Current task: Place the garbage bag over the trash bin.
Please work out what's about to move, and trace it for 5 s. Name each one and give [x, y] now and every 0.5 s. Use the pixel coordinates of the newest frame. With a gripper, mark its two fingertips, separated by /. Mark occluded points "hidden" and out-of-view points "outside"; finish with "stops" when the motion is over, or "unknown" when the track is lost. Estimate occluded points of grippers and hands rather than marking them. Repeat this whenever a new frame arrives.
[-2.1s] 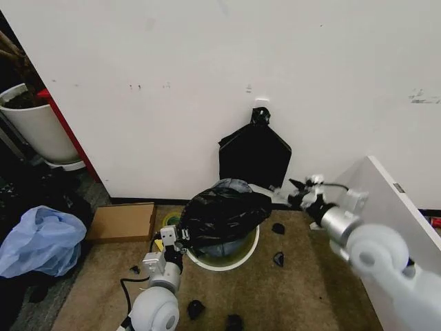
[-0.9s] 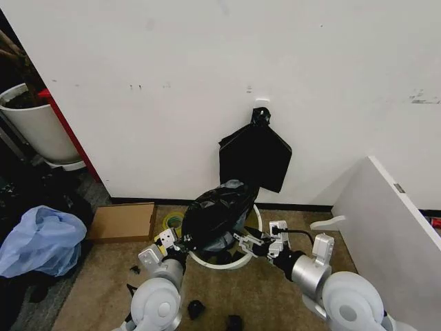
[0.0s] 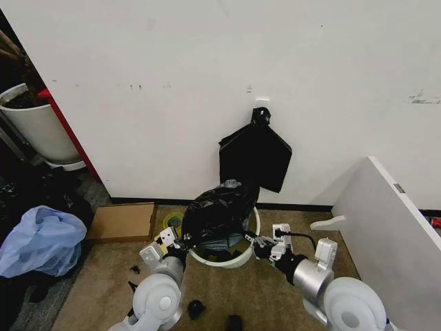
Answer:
black garbage bag: [219, 213] [220, 221] stops
robot's left gripper: [190, 231]/[190, 231] [187, 232]/[187, 231] [186, 230]/[186, 230] [181, 228]/[181, 227] [183, 229]/[183, 228] [181, 226]/[182, 226] stops
robot's right gripper: [241, 230]/[241, 230] [251, 255]/[251, 255] [252, 275]/[252, 275] [257, 262]/[253, 263] [269, 211]/[247, 223] [252, 212]/[228, 232] [251, 208]/[236, 220] [250, 213]/[247, 215] [250, 216]/[249, 216] [251, 215]/[240, 223] [251, 211]/[243, 219]

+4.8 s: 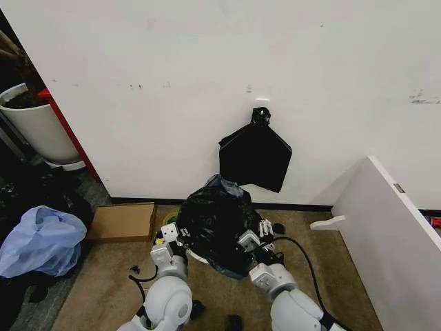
black garbage bag: [219, 225] [221, 225] [225, 220] [226, 212] [221, 211] [216, 210] [210, 204] [213, 207] [217, 209] stops
white round trash bin: [218, 228] [220, 228] [220, 223] [225, 216] [220, 214] [214, 213] [210, 207] [212, 209] stops
robot's left gripper: [181, 224]/[182, 224] [183, 224]/[183, 224] [184, 219]/[184, 219] [192, 211]/[192, 211] [187, 214]/[187, 214] [182, 218]/[182, 218] [177, 213]/[177, 212] [182, 214]/[182, 214] stops
robot's right gripper: [254, 214]/[239, 226] [252, 212]/[251, 214] [266, 209]/[266, 209] [269, 207]/[269, 207] [263, 216]/[261, 217] [285, 217]/[267, 221] [283, 245]/[265, 237] [252, 248]/[240, 238] [243, 250]/[230, 240] [237, 242]/[229, 237] [231, 241]/[231, 241]

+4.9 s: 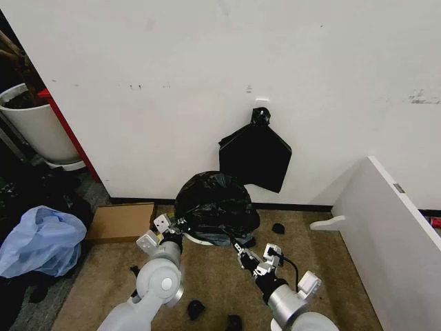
black garbage bag: [216, 209] [216, 214] [224, 213] [228, 216] [218, 211] [212, 211] [218, 215] [230, 221] [243, 227] [246, 228] [248, 228]
white round trash bin: [214, 211] [216, 209] [227, 215] [229, 217] [220, 212] [214, 212] [219, 215] [231, 219] [243, 223] [246, 223] [248, 223]
robot's left gripper: [183, 216]/[184, 216] [186, 213]/[186, 213] [192, 215]/[192, 215] [197, 221]/[197, 221] [187, 217]/[187, 217] [177, 212]/[178, 212] [188, 209]/[189, 209] [205, 212]/[206, 212] [211, 210]/[212, 210] [215, 211]/[215, 211] [217, 211]/[217, 211]
robot's right gripper: [232, 239]/[231, 239] [219, 269]/[219, 269] [227, 257]/[227, 257] [247, 259]/[247, 259] [249, 259]/[240, 259] [275, 239]/[259, 237] [253, 232]/[251, 232] [238, 230]/[238, 230] [231, 218]/[231, 218] [239, 218]/[238, 218] [238, 218]/[238, 218]

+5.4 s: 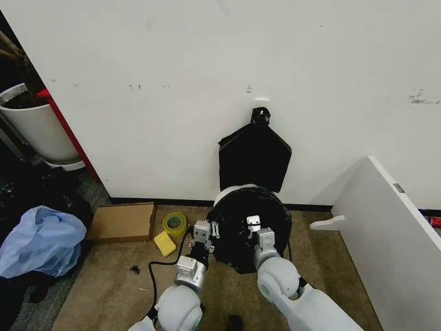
black garbage bag: [249, 228] [253, 233] [256, 235] [259, 237] [261, 240] [267, 244] [266, 243] [265, 245] [258, 241] [243, 235] [231, 243]
white round trash bin: [249, 223] [253, 227] [256, 228] [258, 230] [260, 232] [265, 237] [264, 236] [264, 237] [258, 234] [243, 227] [232, 235]
robot's left gripper: [216, 210]/[216, 210] [221, 212]/[222, 212] [225, 215]/[225, 215] [223, 215]/[224, 215] [225, 216]/[225, 217] [231, 220]/[232, 220] [231, 219]/[231, 220] [230, 220]/[230, 220] [223, 218]/[223, 219] [209, 219]/[209, 219] [202, 234]/[202, 234]
robot's right gripper: [242, 220]/[242, 220] [245, 221]/[245, 221] [248, 221]/[248, 221] [248, 221]/[247, 221] [247, 221]/[247, 221] [248, 222]/[248, 222] [248, 223]/[248, 223] [246, 228]/[246, 228] [245, 225]/[245, 225] [253, 220]/[246, 222] [277, 208]/[252, 210]

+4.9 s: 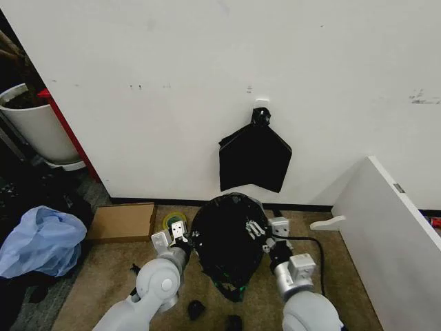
black garbage bag: [229, 243] [234, 242] [238, 241] [242, 240] stops
white round trash bin: [231, 234] [234, 237] [237, 237] [240, 238] stops
robot's left gripper: [199, 230]/[199, 230] [205, 233]/[205, 233] [206, 231]/[212, 228] [201, 222]/[219, 217] [177, 209]/[202, 207] [147, 233]/[181, 235] [135, 240]/[171, 241] [139, 240]/[175, 241] [138, 239]/[174, 240] [141, 240]/[176, 241] [144, 240]/[180, 241]
robot's right gripper: [268, 207]/[248, 209] [292, 212]/[262, 210] [293, 215]/[264, 212] [292, 215]/[263, 212] [300, 214]/[271, 211] [335, 234]/[302, 233] [334, 240]/[298, 240] [331, 240]/[296, 240] stops

